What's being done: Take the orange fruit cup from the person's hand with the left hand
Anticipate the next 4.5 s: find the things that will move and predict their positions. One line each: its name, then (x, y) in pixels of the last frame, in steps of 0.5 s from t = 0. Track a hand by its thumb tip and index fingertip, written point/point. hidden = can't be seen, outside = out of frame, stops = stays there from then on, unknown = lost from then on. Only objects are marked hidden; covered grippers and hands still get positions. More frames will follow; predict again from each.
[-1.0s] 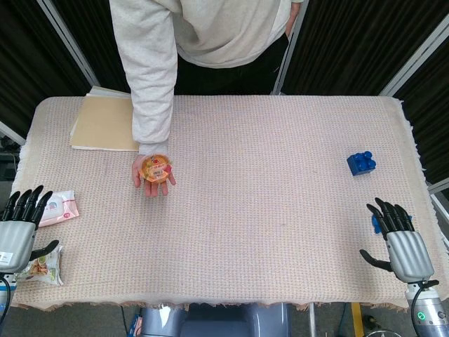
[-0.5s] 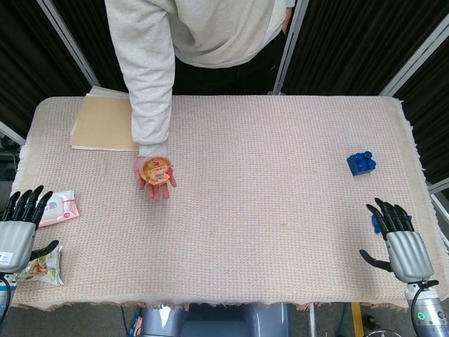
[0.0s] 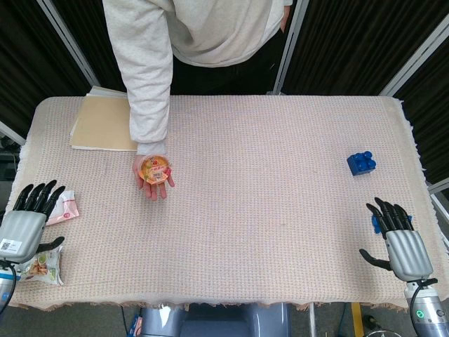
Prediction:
orange fruit cup: (154, 169) (152, 169) (153, 170) (157, 171) (159, 173) (163, 166) (135, 176) (93, 211) (102, 215) (111, 204)
left robot hand: (64, 238)/(65, 187) (96, 205)/(105, 155) (133, 183)/(144, 142) (161, 176)/(169, 146) (159, 184)/(168, 154) (158, 183)/(173, 145) (133, 196)/(147, 154) (93, 229)/(105, 191) (102, 230)/(113, 196) (80, 224)/(84, 181)
person's offering hand, image left: (140, 188)/(149, 197) (137, 188)/(145, 198) (137, 188)/(146, 199) (140, 187)/(151, 200) (140, 190)/(152, 204) (142, 195)/(156, 208) (137, 197)/(156, 208) (133, 193)/(154, 204) (132, 190)/(154, 201) (130, 187)/(151, 199)

